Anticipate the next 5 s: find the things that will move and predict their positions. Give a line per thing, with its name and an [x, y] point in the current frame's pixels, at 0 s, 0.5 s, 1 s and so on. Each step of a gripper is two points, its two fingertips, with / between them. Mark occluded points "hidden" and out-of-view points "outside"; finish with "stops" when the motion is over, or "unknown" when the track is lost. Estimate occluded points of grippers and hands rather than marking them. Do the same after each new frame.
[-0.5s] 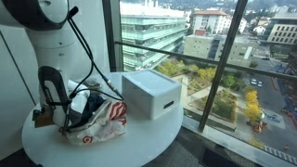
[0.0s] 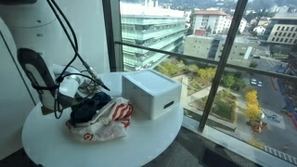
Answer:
white and red plastic bag: [100, 120] [101, 120] [101, 120] [101, 120] [103, 121] [106, 122] stops
dark blue cloth: [90, 108] [91, 108] [92, 107] [93, 107] [97, 107] [103, 110] [104, 110] [102, 109] [101, 109] stops
gripper: [77, 105]/[60, 110] [81, 105]/[66, 112] [85, 104]/[77, 109] [84, 101]/[83, 102] [95, 97]/[94, 98] [108, 106]/[107, 107] [112, 107]/[110, 109] [110, 90]/[103, 98] [91, 83]/[79, 92] [81, 94]/[64, 100] [85, 106]/[68, 110]

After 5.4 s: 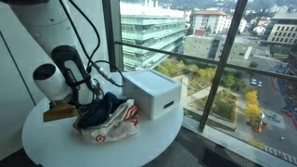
white and red plastic bag: [106, 121] [106, 121] [107, 121] [106, 121] [103, 120] [100, 120] [93, 120] [92, 121] [91, 122] stops
dark blue cloth: [100, 110] [101, 111] [101, 111] [100, 111] [97, 108] [94, 107] [89, 106] [87, 110] [86, 111] [85, 113] [84, 114]
gripper: [80, 110]/[63, 114] [88, 117]/[71, 119] [89, 119]/[75, 122] [85, 119]/[81, 120] [77, 107]/[76, 107] [77, 102]/[77, 102] [72, 94]/[72, 94] [74, 107]/[73, 108] [67, 111]/[58, 114] [70, 111]/[52, 117] [73, 96]/[56, 101]

